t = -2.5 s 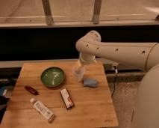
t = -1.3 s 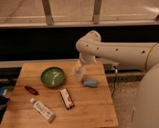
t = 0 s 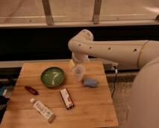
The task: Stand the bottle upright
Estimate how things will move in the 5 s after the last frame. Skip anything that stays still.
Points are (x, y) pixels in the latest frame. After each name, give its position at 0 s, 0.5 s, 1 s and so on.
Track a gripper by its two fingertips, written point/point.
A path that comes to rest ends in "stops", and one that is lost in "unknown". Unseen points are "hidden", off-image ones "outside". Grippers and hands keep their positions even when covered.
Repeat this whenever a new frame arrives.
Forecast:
robot's right gripper: (71, 69)/(86, 61) (59, 71)/(73, 61) (51, 73)/(65, 63) (49, 75)/(62, 64) (34, 88)/(47, 74) (27, 100)/(40, 84) (27, 100)/(40, 84) (27, 103)/(41, 87) (27, 104)/(41, 89) (27, 105)/(41, 90) (27, 107)/(41, 93)

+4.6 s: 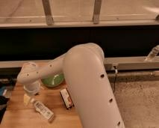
clear plastic bottle with white label: (43, 110) (43, 110) (43, 110) (43, 110) (43, 110) (43, 110) (43, 110) (43, 110) (42, 106) (42, 99) (41, 93)
robot's right gripper: (27, 105)/(40, 91) (27, 108)/(41, 94) (27, 110)/(42, 96) (27, 111)/(42, 98) (29, 112)/(44, 98) (28, 112)/(42, 98) (31, 109)/(39, 101) (35, 105)/(36, 104) (34, 101)/(35, 100) (33, 93)/(34, 92) (32, 85)/(33, 84)

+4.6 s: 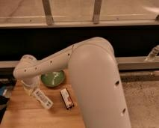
clear plastic bottle with white label: (41, 98) (41, 92) (40, 89) (38, 88) (37, 87) (36, 87) (37, 86) (38, 85) (40, 85) stops
robot's right gripper: (33, 91)/(34, 90) (32, 84)/(33, 83) (32, 81)/(33, 80) (30, 80)/(31, 79) (29, 80)/(30, 79) (28, 80)/(29, 78) (29, 80)/(30, 79) (31, 79)/(32, 77) (33, 79)/(36, 77) (32, 82)/(37, 76) (32, 82)/(37, 76)

